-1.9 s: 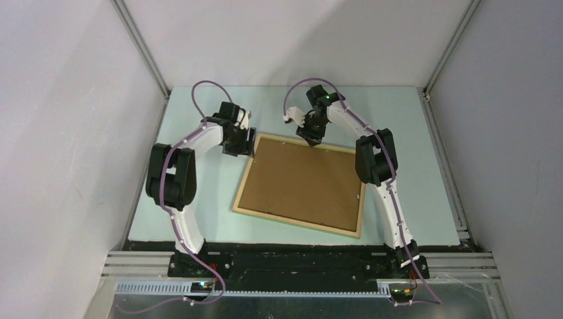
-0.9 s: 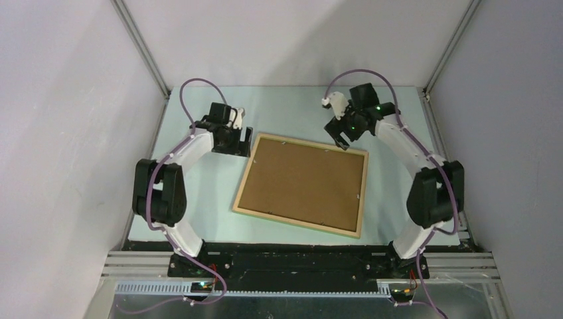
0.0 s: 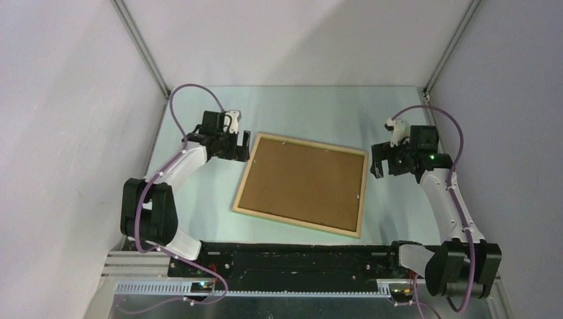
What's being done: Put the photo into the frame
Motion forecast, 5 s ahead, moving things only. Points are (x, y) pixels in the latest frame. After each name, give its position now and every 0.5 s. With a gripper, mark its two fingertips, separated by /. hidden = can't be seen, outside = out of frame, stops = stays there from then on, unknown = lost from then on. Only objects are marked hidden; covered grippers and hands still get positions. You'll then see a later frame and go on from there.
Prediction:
robot's right gripper: (371, 170)/(395, 164) (369, 175)/(392, 171) (359, 182)/(378, 177) (355, 194)/(370, 189) (356, 197)/(366, 193) (358, 196)/(364, 194) (357, 195)/(363, 193) (352, 192)/(364, 188) (356, 194)/(364, 191) stops

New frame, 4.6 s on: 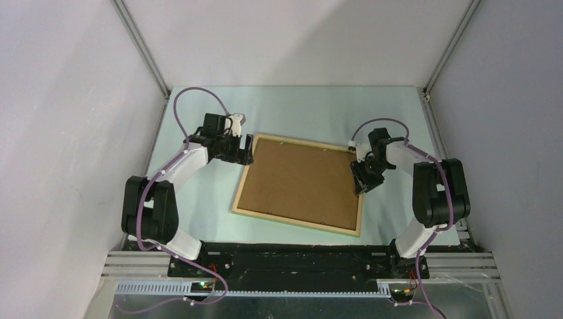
green picture frame with photo: (304, 182) (304, 182) (304, 182) (304, 182) (304, 182) (304, 182) (304, 182) (304, 182) (304, 182) (308, 173) (312, 165)
robot's left gripper: (232, 157)/(252, 161) (232, 157)/(252, 161) (233, 158)/(253, 162) (232, 158)/(252, 162) (230, 157)/(251, 161) (223, 156)/(245, 163) (213, 159)/(235, 169) (211, 163)/(233, 173) stops
robot's right gripper: (357, 194)/(364, 191) (358, 194)/(364, 191) (358, 192)/(365, 189) (357, 187)/(368, 183) (357, 186)/(368, 181) (338, 184)/(349, 172) (316, 218)/(320, 201) (314, 230)/(315, 215) (313, 226)/(314, 218) (315, 215)/(316, 212) (320, 206)/(321, 203)

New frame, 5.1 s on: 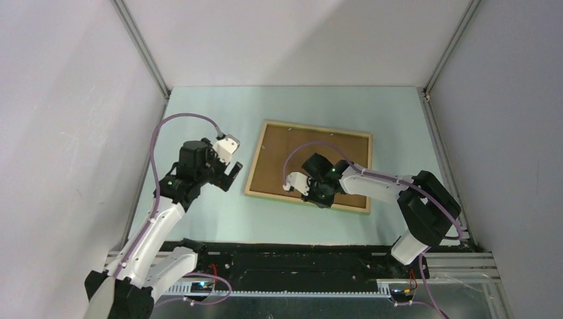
green picture frame with photo: (313, 164) (313, 161) (312, 157) (314, 155) (317, 156) (317, 156) (312, 160) (303, 164) (294, 165) stops
robot's left gripper: (212, 159)/(233, 175) (236, 161)/(250, 185) (255, 164)/(262, 191) (284, 157)/(284, 184) (298, 162)/(296, 177) (297, 166)/(297, 172) (291, 167)/(290, 173) (281, 164)/(280, 170) (276, 160)/(275, 166) stops
robot's right gripper: (321, 205)/(321, 202) (320, 198)/(321, 196) (320, 187)/(321, 184) (322, 179)/(322, 177) (325, 179)/(326, 177) (327, 177)/(328, 172) (336, 171)/(345, 149) (344, 180)/(354, 152) (341, 180)/(351, 151) (338, 178)/(345, 151) (338, 169)/(341, 160)

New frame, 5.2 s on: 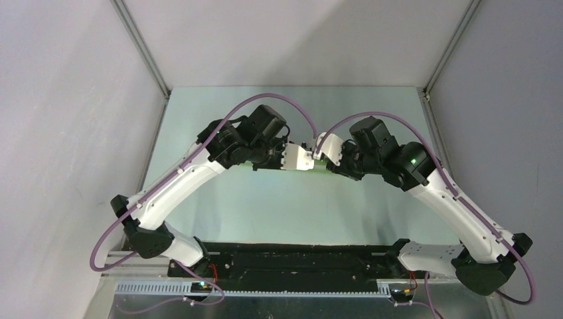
green picture frame with photo: (289, 163) (301, 153) (309, 137) (319, 123) (326, 124) (324, 131) (317, 141) (313, 148) stops
robot's left gripper: (275, 155)/(274, 161) (270, 126)/(272, 158) (248, 114)/(257, 146) (246, 123)/(255, 154) (244, 129)/(253, 159) (244, 129)/(254, 158) (246, 129)/(256, 158) stops
robot's right gripper: (338, 168)/(340, 160) (337, 162)/(339, 156) (341, 140)/(344, 135) (351, 123)/(355, 121) (359, 128)/(363, 129) (360, 142)/(362, 143) (354, 162)/(356, 164) (346, 172)/(350, 177) (343, 172)/(350, 180) (343, 172)/(354, 181) (349, 171)/(364, 179)

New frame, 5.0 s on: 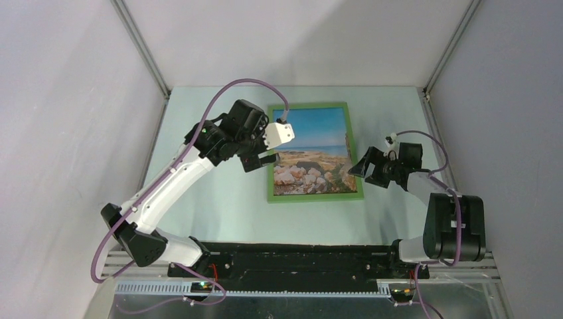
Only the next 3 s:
robot's left gripper: (248, 132)/(258, 159) (240, 137)/(254, 162) (203, 128)/(230, 140) (168, 141)/(198, 138) (160, 160)/(188, 151) (161, 158)/(190, 149) (168, 156)/(197, 151)
robot's right gripper: (349, 171)/(364, 179) (360, 164)/(378, 170) (381, 153)/(402, 161) (400, 152)/(424, 160) (402, 159)/(429, 163) (401, 164)/(430, 164) (400, 165)/(430, 165)

